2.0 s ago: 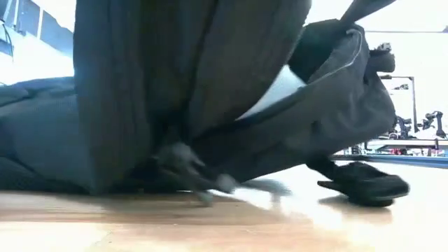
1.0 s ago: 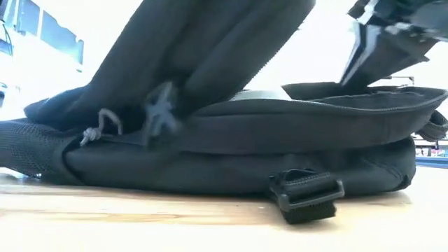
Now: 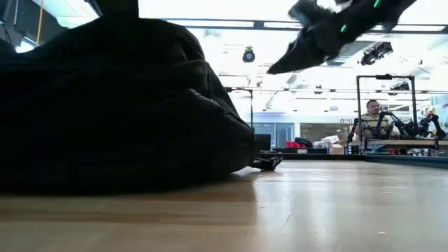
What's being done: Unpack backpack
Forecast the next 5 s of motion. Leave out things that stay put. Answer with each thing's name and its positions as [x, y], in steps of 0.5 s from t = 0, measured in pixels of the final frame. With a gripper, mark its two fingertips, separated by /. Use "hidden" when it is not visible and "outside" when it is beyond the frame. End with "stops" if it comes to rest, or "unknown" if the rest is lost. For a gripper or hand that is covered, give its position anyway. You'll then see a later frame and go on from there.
black backpack: [102, 112] [202, 113] [193, 105] [167, 105] [167, 105] [167, 105] [167, 105] [168, 104] [165, 101] [151, 99] [137, 102]
left gripper: [125, 36]/[136, 34] outside outside outside [175, 46]/[189, 42] outside outside outside outside outside outside
right gripper: [270, 74]/[267, 71] outside [233, 85]/[230, 79] [228, 88]/[225, 82] [233, 93]/[230, 88] [246, 112]/[241, 106] [249, 115]/[244, 110] [249, 115]/[244, 110] [247, 115]/[243, 110] [253, 121]/[247, 115] [269, 135]/[261, 131]

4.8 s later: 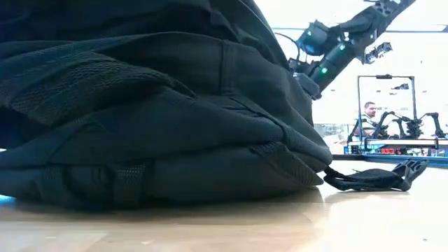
black backpack: [137, 102] [137, 102] [137, 102] [137, 102] [137, 102] [137, 102] [142, 100] [150, 99] [150, 97] [133, 99] [112, 104]
right gripper: [262, 130]/[255, 125] [280, 143]/[270, 140] [278, 147]/[266, 144] [277, 150]/[262, 147] [280, 152]/[266, 149] [283, 154]/[269, 150] [281, 154]/[267, 150] [278, 154]/[264, 150] [273, 154]/[259, 150] [270, 153]/[260, 150] [281, 133]/[273, 129]

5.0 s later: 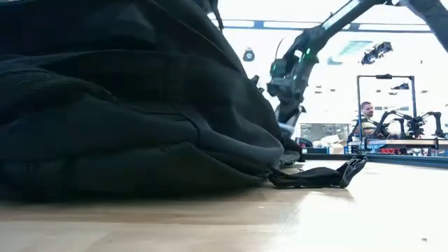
black backpack: [112, 104] [112, 104] [138, 105] [203, 109] [254, 113] [261, 114] [246, 112] [245, 112] [259, 114] [283, 117] [300, 117]
smartphone wrapped with white cable: [279, 132] [296, 92] [317, 58] [342, 35] [322, 43] [270, 76] hidden hidden hidden hidden hidden
right gripper: [281, 133]/[273, 129] [299, 91]/[290, 84] [316, 59]/[307, 49] [333, 40]/[325, 28] [308, 49]/[302, 37] [241, 86]/[238, 76] [236, 92]/[230, 73] [294, 84]/[294, 64] [354, 62]/[355, 47] [393, 33]/[391, 22] [417, 15]/[413, 7]

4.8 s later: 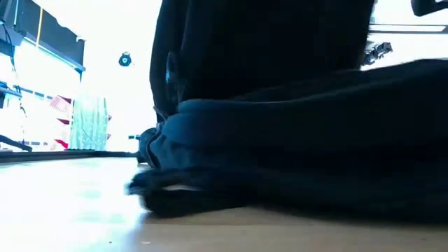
black backpack: [298, 119] [303, 113] [290, 110] [198, 118] [143, 122] [143, 122] [144, 116] [150, 93] [160, 104] [165, 122] [165, 136]
left gripper: outside outside outside outside [258, 27]/[267, 21] [258, 38]/[272, 26] [266, 32]/[281, 13] outside [340, 77]/[356, 69] [306, 131]/[319, 120] [296, 137]/[305, 129]
right gripper: [417, 15]/[413, 7] outside outside outside [398, 75]/[387, 64] [329, 132]/[306, 114] [293, 113]/[290, 105] [289, 47]/[286, 40] [354, 47]/[350, 41] [363, 38]/[359, 32] outside

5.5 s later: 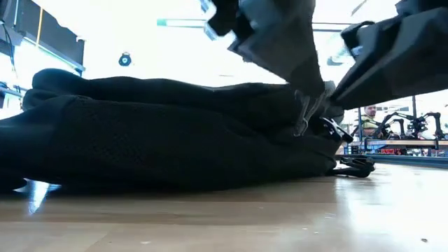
black backpack: [165, 134] [161, 133] [161, 133] [165, 130] [175, 122] [175, 126] [211, 132] [245, 130] [265, 126] [265, 124] [257, 119]
left gripper: [315, 97]/[323, 92] [322, 82]/[329, 77] [329, 78]/[336, 73] [328, 90]/[336, 85] [325, 120]/[335, 113] [302, 139]/[312, 133] [182, 144]/[190, 140] [211, 92]/[217, 89] [317, 77]/[324, 73] [334, 131]/[344, 126] [259, 128]/[269, 124]
right gripper: [333, 106]/[327, 99] [308, 119]/[304, 112] [297, 126]/[294, 120] [311, 115]/[307, 110] [329, 105]/[324, 100] [311, 109]/[306, 102] [338, 127]/[333, 120] [361, 123]/[356, 117] [368, 99]/[363, 93] [372, 79]/[367, 73] [371, 88]/[366, 82]

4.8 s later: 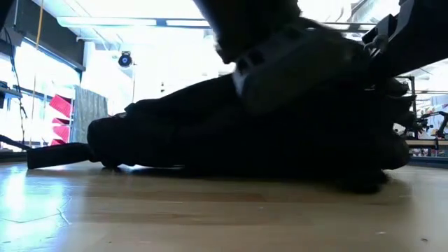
black backpack: [259, 122] [253, 113] [258, 116] [259, 119] [259, 120] [255, 107] [249, 89] [259, 117] [284, 96] [282, 130] [326, 133]
left gripper: [305, 133]/[315, 128] [190, 121]/[199, 118] [184, 59]/[189, 56] [239, 63]/[245, 60] [302, 87]/[310, 83] [339, 102]/[349, 97] outside [141, 94]/[151, 88] outside [196, 90]/[206, 86] [309, 31]/[318, 26]
right gripper: [367, 79]/[363, 74] [376, 100]/[371, 95] [374, 98]/[369, 93] [371, 94]/[366, 88] [367, 90]/[363, 85] [365, 88]/[361, 83] outside [376, 125]/[371, 119] outside [355, 104]/[350, 100] [340, 91]/[337, 86]

